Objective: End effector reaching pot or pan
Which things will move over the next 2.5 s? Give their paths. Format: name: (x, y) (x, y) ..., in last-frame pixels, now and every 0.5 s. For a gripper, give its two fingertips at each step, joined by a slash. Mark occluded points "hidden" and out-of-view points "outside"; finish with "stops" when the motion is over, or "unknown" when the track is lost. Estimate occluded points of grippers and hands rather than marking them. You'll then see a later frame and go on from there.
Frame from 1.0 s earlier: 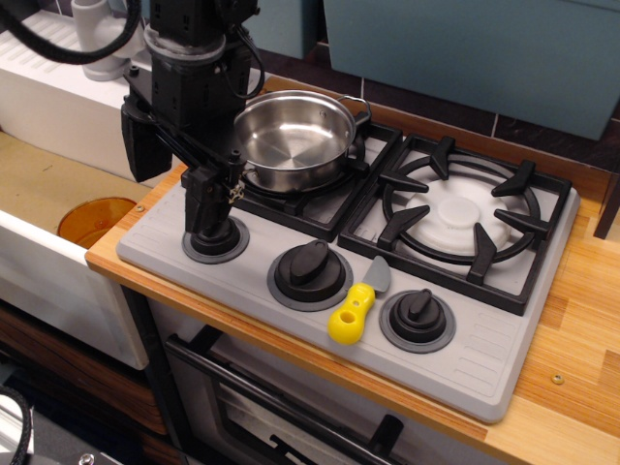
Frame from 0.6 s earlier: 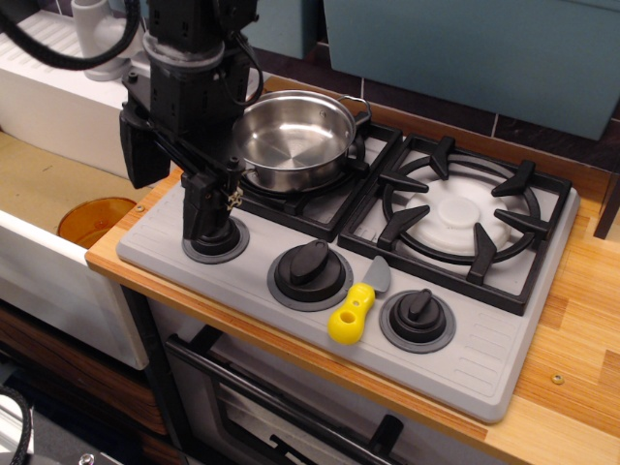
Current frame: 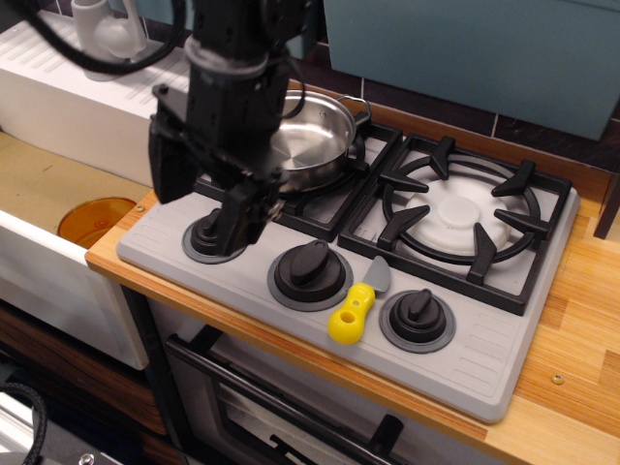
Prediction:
silver pot: (291, 141) (291, 141) (291, 141) (291, 141) (291, 141) (294, 127)
black gripper: (178, 198)/(230, 251) (224, 162)/(278, 211) (249, 147)/(296, 195) (263, 136)/(307, 178) (292, 143)/(328, 184) (304, 139)/(335, 175)

